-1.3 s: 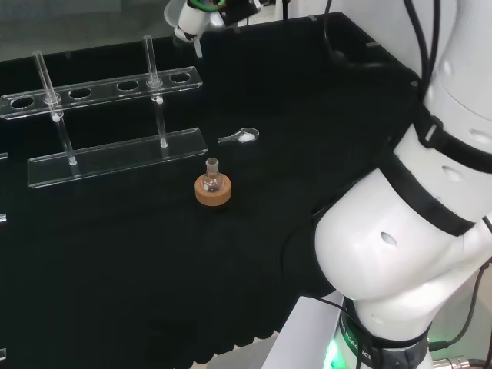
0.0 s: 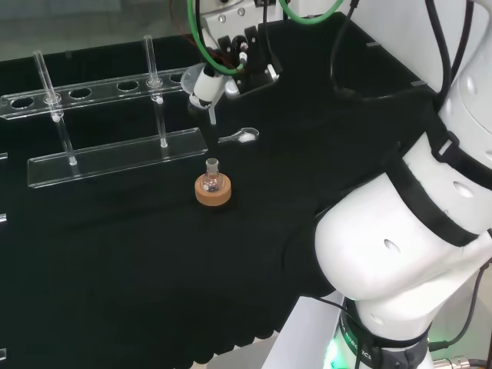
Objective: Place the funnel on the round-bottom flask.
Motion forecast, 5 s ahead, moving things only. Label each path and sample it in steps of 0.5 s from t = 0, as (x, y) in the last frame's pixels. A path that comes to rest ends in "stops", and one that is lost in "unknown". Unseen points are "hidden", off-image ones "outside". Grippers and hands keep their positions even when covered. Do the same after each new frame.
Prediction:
translucent plastic funnel: (204, 90) (206, 115) (208, 130) (208, 134) (208, 136) (209, 139) (208, 145) (209, 149) stops
robot's hand: (203, 88) (203, 114) (203, 128) (202, 131) (202, 135) (205, 137) (203, 143) (204, 148) stops

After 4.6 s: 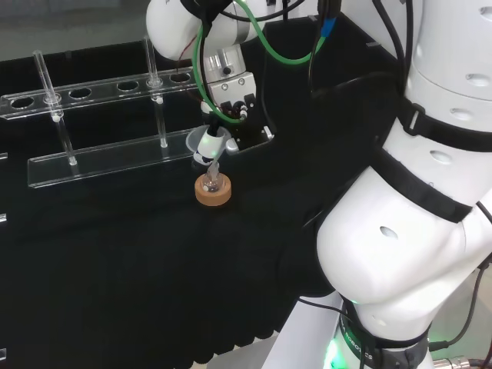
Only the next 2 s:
robot's hand: (205, 149) (204, 149) (212, 150) (203, 144) (187, 114)

